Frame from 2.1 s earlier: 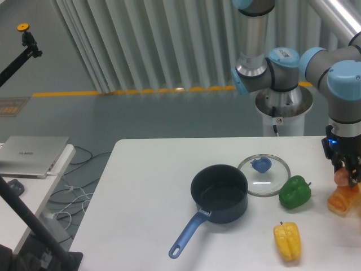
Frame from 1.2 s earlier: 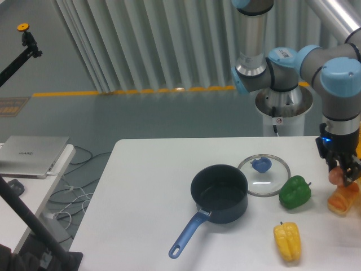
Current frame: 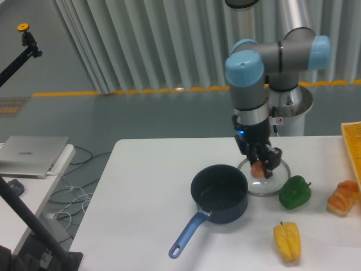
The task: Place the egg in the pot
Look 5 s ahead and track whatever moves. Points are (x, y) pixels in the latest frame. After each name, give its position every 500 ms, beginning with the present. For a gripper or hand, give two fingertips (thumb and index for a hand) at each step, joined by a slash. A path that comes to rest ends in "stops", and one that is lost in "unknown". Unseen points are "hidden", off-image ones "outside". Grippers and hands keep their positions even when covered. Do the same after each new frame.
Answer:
brown egg: (258, 170) (241, 172) (223, 175) (217, 178) (214, 185) (212, 191) (213, 195) (213, 196) stops
black robot gripper: (253, 167)/(268, 177) (235, 169)/(250, 179) (218, 172)/(233, 181) (212, 175)/(227, 184) (210, 181)/(224, 188) (208, 187)/(220, 193) (208, 190)/(221, 196) (208, 191)/(222, 197) stops
human hand: outside outside outside outside outside outside outside (150, 257)/(164, 270) (160, 237)/(178, 256) (178, 239)/(187, 256) (173, 260)/(178, 270)

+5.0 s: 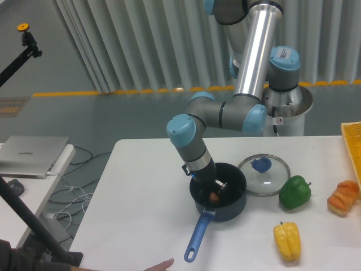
black robot gripper: (210, 194)/(223, 199) (210, 194)/(223, 200) (210, 195)/(224, 200) (209, 194)/(224, 200) (207, 190)/(225, 198) (204, 183)/(226, 194) (202, 175)/(227, 190) (205, 168)/(234, 185) (226, 166)/(257, 181) (253, 163)/(284, 178) (279, 160)/(310, 175)

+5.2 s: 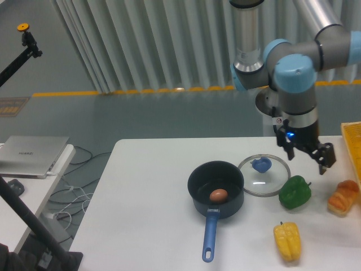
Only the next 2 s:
black robot gripper: (290, 159)/(322, 174) (310, 155)/(338, 174) (326, 153)/(348, 176) (336, 156)/(354, 182) (338, 159)/(356, 186)

